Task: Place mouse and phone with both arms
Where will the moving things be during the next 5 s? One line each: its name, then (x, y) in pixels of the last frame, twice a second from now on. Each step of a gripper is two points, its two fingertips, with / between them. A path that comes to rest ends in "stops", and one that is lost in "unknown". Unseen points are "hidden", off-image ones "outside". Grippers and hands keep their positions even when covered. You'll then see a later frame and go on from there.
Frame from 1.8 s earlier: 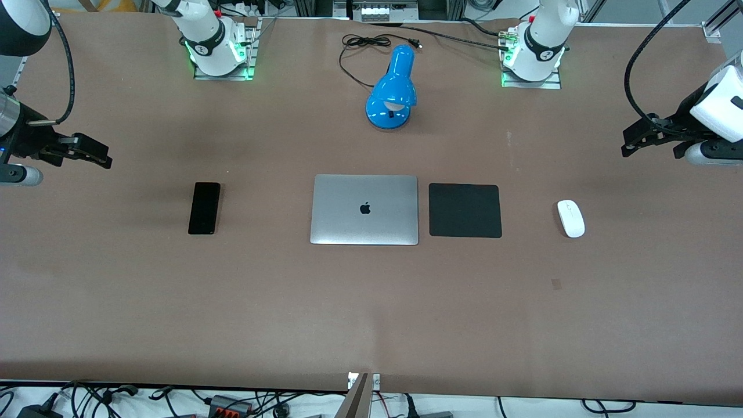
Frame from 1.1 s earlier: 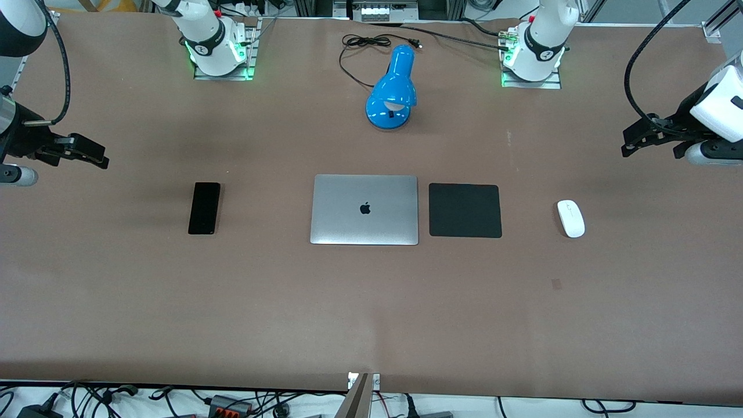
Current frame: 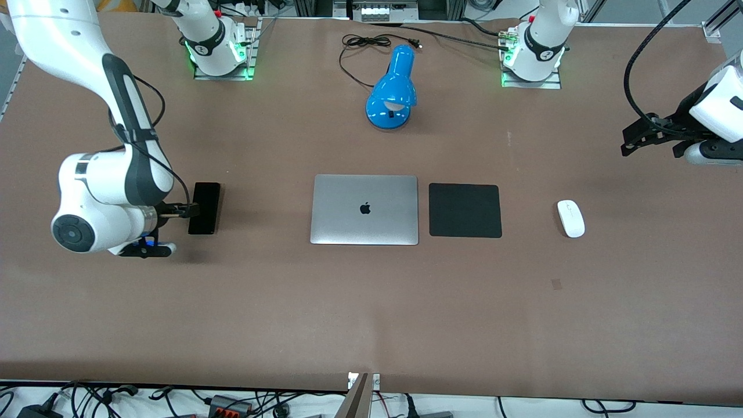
black phone: (204, 208) (204, 208) (204, 208) (206, 208) (211, 209) (259, 211) (272, 209) stops
robot's left gripper: (624, 152)/(672, 154) (624, 152)/(672, 153) (624, 152)/(672, 153) (623, 150)/(670, 151) (604, 163)/(648, 165) (610, 179)/(653, 180) (609, 190)/(649, 189) (584, 235)/(618, 233) (575, 251)/(606, 248) (559, 233)/(587, 230) (557, 229)/(585, 226)
robot's right gripper: (162, 205)/(195, 206) (180, 207)/(210, 207) (185, 206)/(214, 207) (189, 205)/(217, 208) (199, 206)/(222, 208) (247, 209)/(271, 209) (257, 207)/(281, 208) (263, 209)/(286, 209) (260, 211)/(288, 211) (198, 207)/(231, 211) (120, 168)/(159, 175)

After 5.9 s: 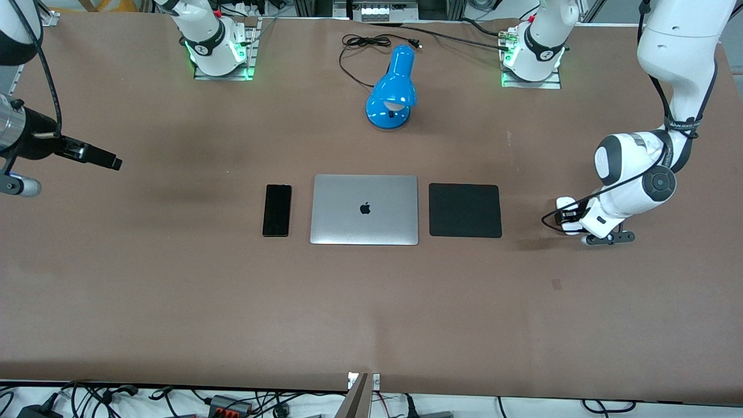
white mouse: (569, 216) (545, 218) (504, 216) (485, 213) (473, 213) stops
robot's left gripper: (558, 222)/(576, 220) (535, 227)/(556, 228) (485, 222)/(505, 223) (467, 219)/(487, 218) (458, 217)/(477, 217) (455, 218)/(483, 216) (463, 231)/(495, 229) (518, 218)/(558, 218) (583, 186)/(629, 191) (629, 199)/(675, 202) (620, 175)/(666, 177)
robot's right gripper: (79, 154)/(118, 165) (68, 168)/(107, 179) (66, 167)/(108, 176) (80, 169)/(126, 175) (46, 171)/(92, 177) stops

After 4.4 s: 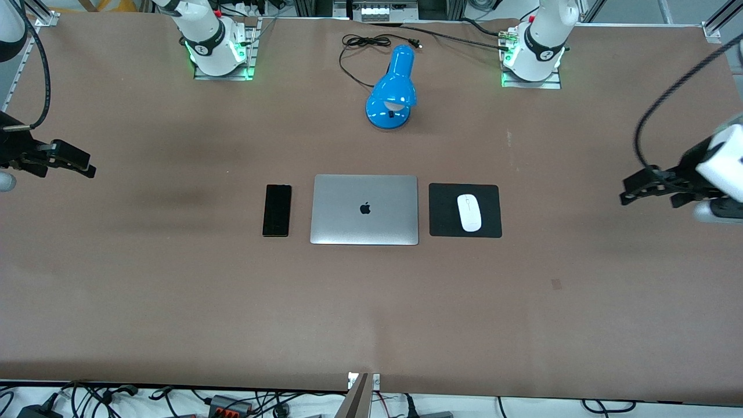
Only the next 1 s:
robot's left gripper: (624, 200)/(670, 203) (621, 180)/(667, 183) (610, 156)/(656, 160)

